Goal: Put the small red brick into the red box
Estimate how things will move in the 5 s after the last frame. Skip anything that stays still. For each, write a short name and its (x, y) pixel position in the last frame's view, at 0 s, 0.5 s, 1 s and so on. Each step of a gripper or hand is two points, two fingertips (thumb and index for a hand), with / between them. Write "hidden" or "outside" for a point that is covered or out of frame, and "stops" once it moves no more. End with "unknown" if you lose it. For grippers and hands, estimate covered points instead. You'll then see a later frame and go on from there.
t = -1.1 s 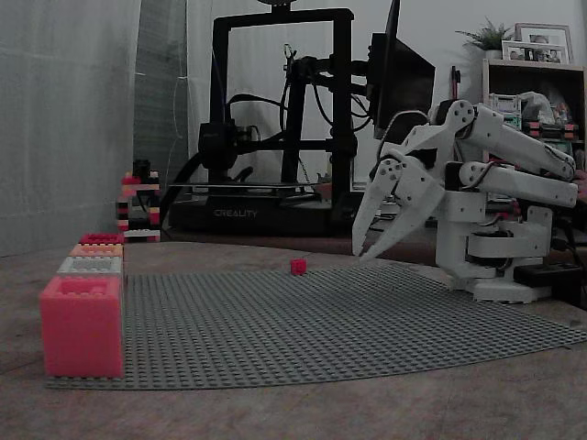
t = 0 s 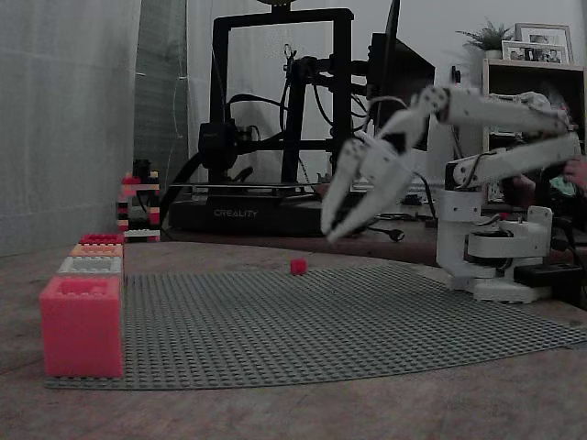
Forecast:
small red brick: (298, 267) (298, 267) (298, 267) (298, 267) (298, 267) (297, 267) (296, 267) (233, 207) (149, 181) (114, 203) hidden
human hand on the left: (515, 177)/(506, 185) (514, 175)/(505, 185) (513, 173)/(503, 185) (512, 172)/(502, 185) (510, 174)/(501, 187) (509, 175)/(500, 189) (508, 176)/(499, 190) (489, 147)/(481, 158) (470, 145)/(465, 155) (466, 156)/(461, 165) (466, 159)/(462, 168)
human hand on the right: (570, 161)/(564, 169) (560, 152)/(554, 158) (551, 142)/(544, 148) (544, 134)/(536, 139) (542, 133)/(535, 139) (541, 133)/(533, 139) (539, 134)/(532, 139) (537, 132)/(530, 140) (525, 134)/(519, 141) (517, 139)/(510, 145) (515, 142)/(508, 148)
gripper: (324, 233)/(324, 233) (311, 232)/(309, 230) (305, 244)/(303, 242) (306, 254)/(297, 249) (307, 261)/(296, 256) (305, 267)/(295, 262) (300, 269)/(296, 267) (244, 220)/(240, 217) (137, 172)/(134, 167) (111, 210)/(108, 206) (109, 228)/(106, 223)

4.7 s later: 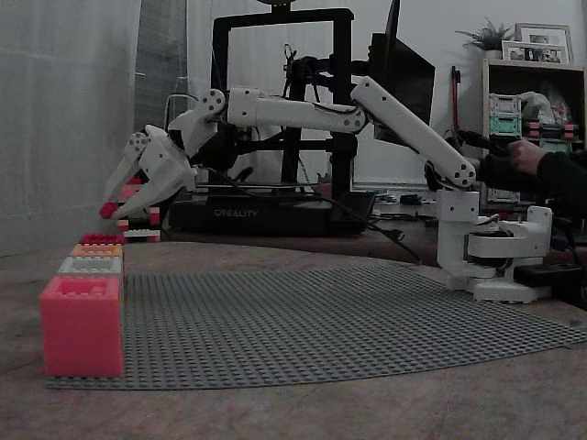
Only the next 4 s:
human hand on the left: (466, 159)/(461, 168) (466, 160)/(462, 169) (465, 150)/(460, 159) (495, 144)/(488, 160) (523, 163)/(519, 179) outside outside outside outside
human hand on the right: (515, 141)/(508, 148) (515, 143)/(508, 149) (520, 139)/(513, 145) (557, 129)/(550, 137) (577, 147)/(572, 153) (581, 160)/(576, 167) (581, 170)/(578, 177) outside outside
gripper: (110, 217)/(107, 212) (110, 230)/(106, 225) (114, 233)/(112, 230) (186, 187)/(186, 187) (322, 228)/(322, 228) (355, 248)/(355, 248) (364, 263)/(364, 263) stops

